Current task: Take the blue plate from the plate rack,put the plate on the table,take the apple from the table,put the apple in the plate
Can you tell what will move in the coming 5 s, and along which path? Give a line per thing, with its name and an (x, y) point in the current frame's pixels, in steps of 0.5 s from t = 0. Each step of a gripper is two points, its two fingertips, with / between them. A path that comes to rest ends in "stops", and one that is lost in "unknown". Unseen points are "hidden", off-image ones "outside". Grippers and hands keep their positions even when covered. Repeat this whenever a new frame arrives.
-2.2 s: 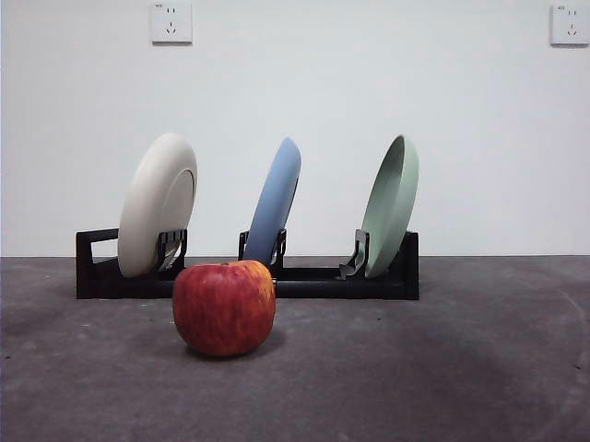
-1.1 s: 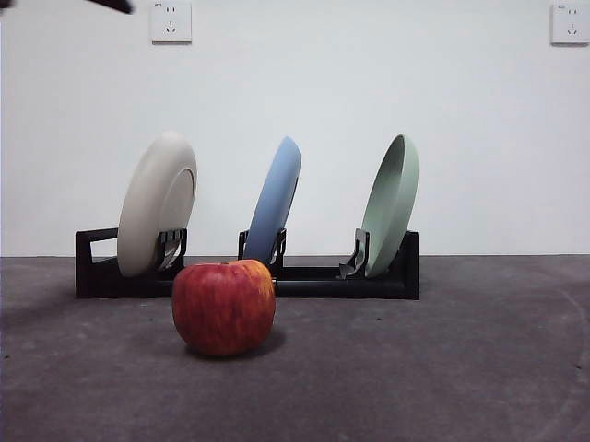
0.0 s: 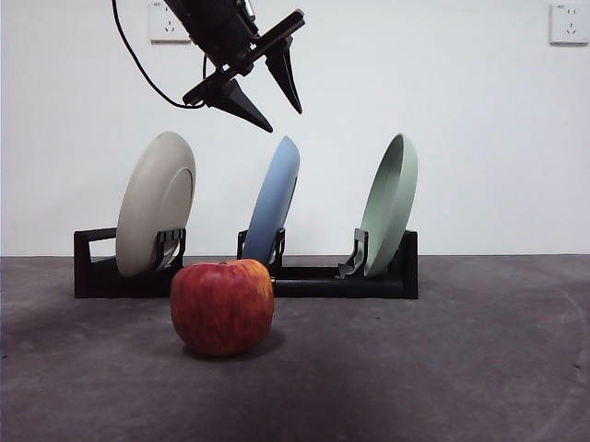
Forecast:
blue plate: (272, 205) (272, 205) (271, 206) (272, 185) (283, 93) (331, 7) (398, 6) (406, 62) (446, 214) (481, 209) (472, 285)
black gripper: (272, 132)/(301, 113) (278, 156)/(309, 142) (289, 158)/(307, 152) (297, 132)/(304, 132) (298, 98)/(304, 99) outside outside outside (510, 208)/(523, 219) (535, 211)/(546, 221) (518, 297)/(527, 310)

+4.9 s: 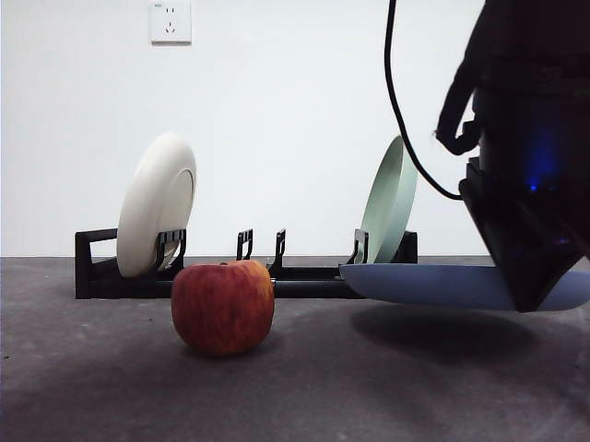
blue plate: (470, 285) (474, 290) (466, 315) (464, 324) stops
black gripper: (518, 298)/(526, 311) (518, 302)/(528, 314) (509, 334)/(522, 353) (481, 336)/(509, 371) (454, 309)/(485, 341) (510, 145)/(558, 149) outside outside outside (219, 133)/(295, 161) (160, 319)/(277, 323)

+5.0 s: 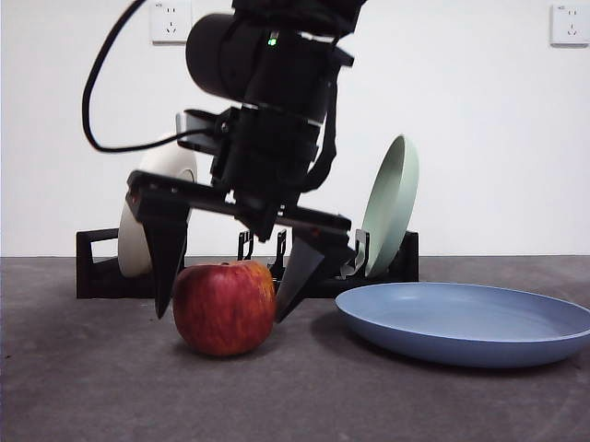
red apple: (223, 308) (228, 305) (319, 199) (421, 252) (464, 291) (461, 295) stops
black gripper: (159, 319)/(277, 322) (177, 325)/(274, 327) (280, 223)/(359, 214) (373, 270)/(462, 273) (414, 311)/(512, 312) (423, 267)/(533, 272) (474, 58)/(567, 85) outside outside outside outside

